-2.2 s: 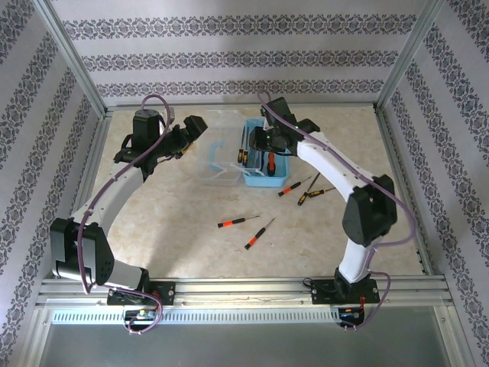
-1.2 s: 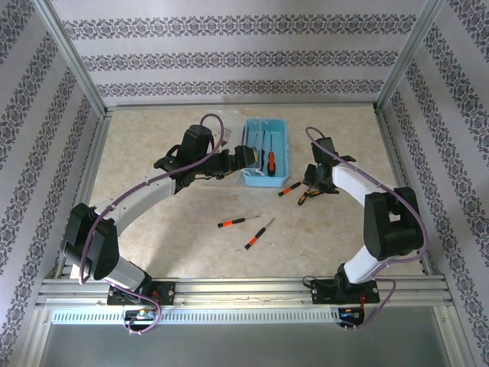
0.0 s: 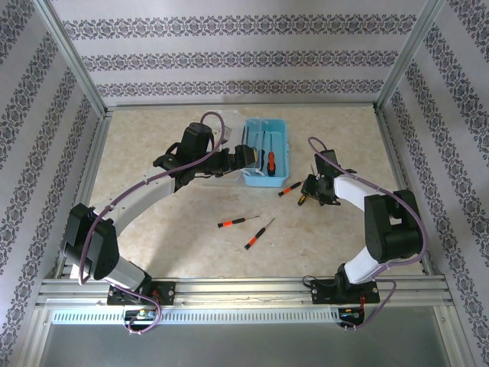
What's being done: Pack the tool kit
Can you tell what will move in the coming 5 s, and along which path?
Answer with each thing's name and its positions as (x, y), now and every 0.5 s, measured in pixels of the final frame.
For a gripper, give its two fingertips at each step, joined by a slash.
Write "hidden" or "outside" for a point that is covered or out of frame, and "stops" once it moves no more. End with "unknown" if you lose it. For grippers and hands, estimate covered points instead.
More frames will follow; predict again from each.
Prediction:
black and yellow screwdriver: (318, 189) (318, 189) (319, 189) (319, 187) (319, 185) (315, 181) (293, 170) (271, 159) (252, 150) (244, 150) (244, 151)
robot's left gripper: (238, 166)/(256, 159) (238, 166)/(256, 159) (238, 166)/(256, 159) (238, 165)/(256, 159) (238, 165)/(256, 159) (233, 164)/(253, 157) (206, 148)/(224, 136) (202, 146)/(219, 134) stops
robot's right gripper: (307, 191)/(316, 195) (312, 180)/(321, 183) (315, 193)/(325, 196) (317, 195)/(322, 196) (318, 194)/(321, 195) (315, 186)/(317, 186) (279, 163)/(281, 163) (254, 152)/(257, 152) (249, 153)/(253, 153) (246, 152)/(251, 153) (247, 147)/(255, 148)

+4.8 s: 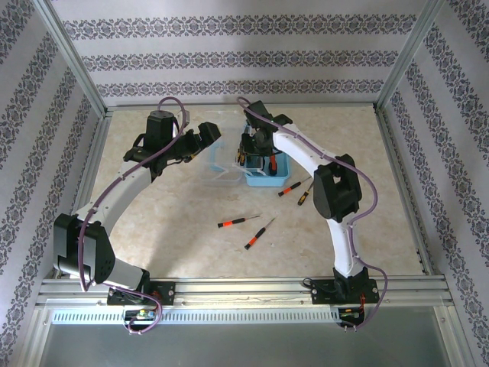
black and yellow screwdriver: (307, 192) (307, 192) (307, 192) (307, 192) (308, 192) (309, 192) (309, 192) (309, 185) (283, 160) (262, 151) (256, 152)
robot's left gripper: (203, 147)/(220, 134) (204, 146)/(220, 133) (219, 153)/(235, 141) (248, 178)/(267, 173) (246, 177)/(267, 174) (245, 176)/(266, 173) (244, 176)/(265, 174) (241, 173)/(262, 170) (216, 154)/(236, 147) (207, 149)/(226, 139) (207, 149)/(226, 139)
robot's right gripper: (245, 152)/(253, 152) (260, 139)/(269, 140) (294, 179)/(304, 182) (299, 190)/(310, 193) (302, 196)/(310, 199) (304, 195)/(310, 198) (305, 196)/(309, 197) (306, 190)/(310, 192) (280, 158)/(284, 159) (254, 153)/(258, 154) (251, 157)/(256, 157)

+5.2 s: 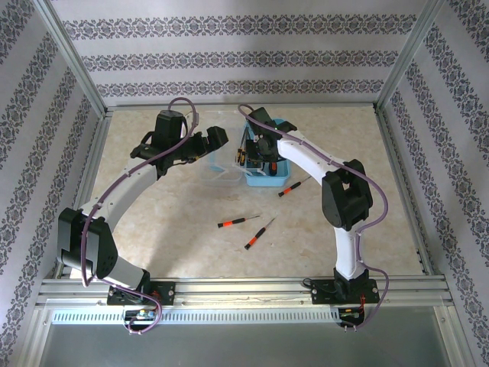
orange and black precision screwdriver: (292, 187) (292, 187) (292, 187) hidden hidden hidden hidden hidden (301, 189) (302, 187) (266, 157)
robot's left gripper: (207, 149)/(226, 139) (206, 148)/(225, 137) (214, 152)/(232, 142) (223, 156)/(241, 148) (222, 155)/(241, 146) (222, 155)/(241, 146) (222, 155)/(241, 146) (222, 155)/(241, 146) (222, 154)/(240, 146) (221, 153)/(240, 145) (188, 139)/(205, 125)
robot's right gripper: (252, 156)/(257, 157) (253, 154)/(258, 154) (282, 175)/(292, 177) (277, 192)/(297, 196) (275, 191)/(292, 193) (285, 194)/(299, 198) (298, 192)/(311, 197) (295, 184)/(305, 187) (299, 188)/(304, 190) (301, 184)/(304, 185) (266, 144)/(269, 145)

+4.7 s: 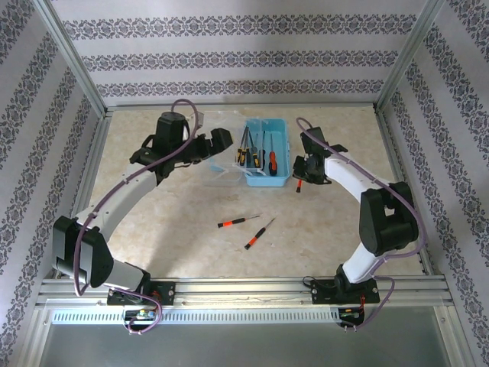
orange and black precision screwdriver: (301, 177) (242, 143) (233, 143) (225, 143) stops
robot's left gripper: (213, 149)/(232, 140) (178, 138)/(194, 123) (176, 137)/(191, 121) (177, 138)/(191, 121) (177, 137)/(191, 121) (182, 138)/(196, 122) (223, 156)/(240, 145) (219, 155)/(237, 146) stops
robot's right gripper: (299, 175)/(302, 177) (241, 140)/(245, 140) (226, 140)/(229, 140) (224, 140)/(229, 141) (223, 140)/(228, 141) (239, 145)/(247, 146) (269, 218)/(278, 219) (245, 236)/(258, 236) (244, 234)/(256, 234) (258, 235)/(270, 235) (261, 233)/(274, 234)

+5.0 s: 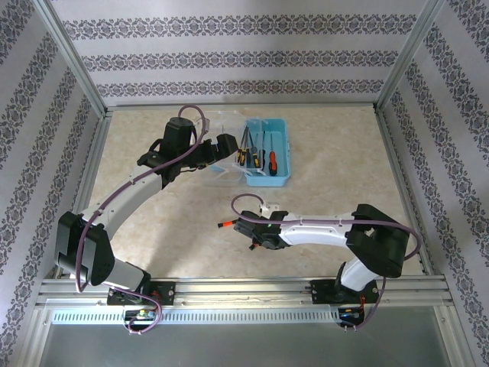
orange and black precision screwdriver: (264, 238) (266, 238) (273, 238) (277, 237) (279, 232) (256, 192) (241, 164) (231, 145) stops
robot's left gripper: (219, 155)/(237, 146) (219, 155)/(237, 146) (218, 156)/(237, 147) (218, 156)/(237, 147) (213, 153)/(233, 144) (186, 142)/(204, 129) (180, 139)/(197, 125) stops
robot's right gripper: (261, 233)/(274, 234) (261, 231)/(271, 232) (275, 229)/(279, 230) (275, 229)/(280, 230) (279, 226)/(282, 226) (257, 184)/(260, 184) (232, 143)/(235, 143) (230, 136)/(232, 137) (226, 136)/(231, 137) (227, 138)/(235, 138) (221, 208)/(240, 204)

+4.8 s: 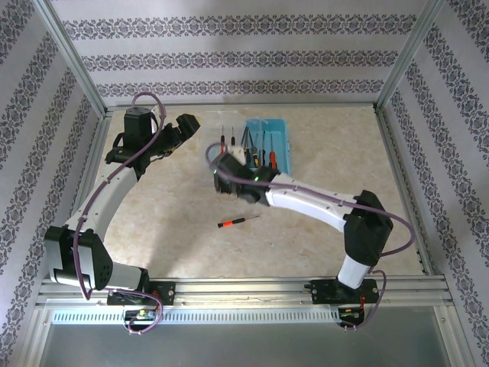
orange and black precision screwdriver: (236, 222) hidden hidden hidden hidden hidden (253, 228) (253, 228) (252, 226) hidden hidden
robot's left gripper: (181, 139)/(198, 124) (181, 139)/(198, 124) (181, 138)/(198, 123) (182, 138)/(198, 124) (182, 139)/(198, 124) (183, 139)/(199, 125) (205, 149)/(223, 137) stops
robot's right gripper: (222, 177)/(236, 176) (222, 213)/(241, 210) (217, 217)/(235, 213) (223, 223)/(241, 219) (235, 227)/(253, 223) (235, 221)/(254, 216) (248, 234)/(267, 232) (248, 230)/(267, 230) (247, 230)/(265, 228) (235, 205)/(253, 203) (220, 199)/(237, 194)

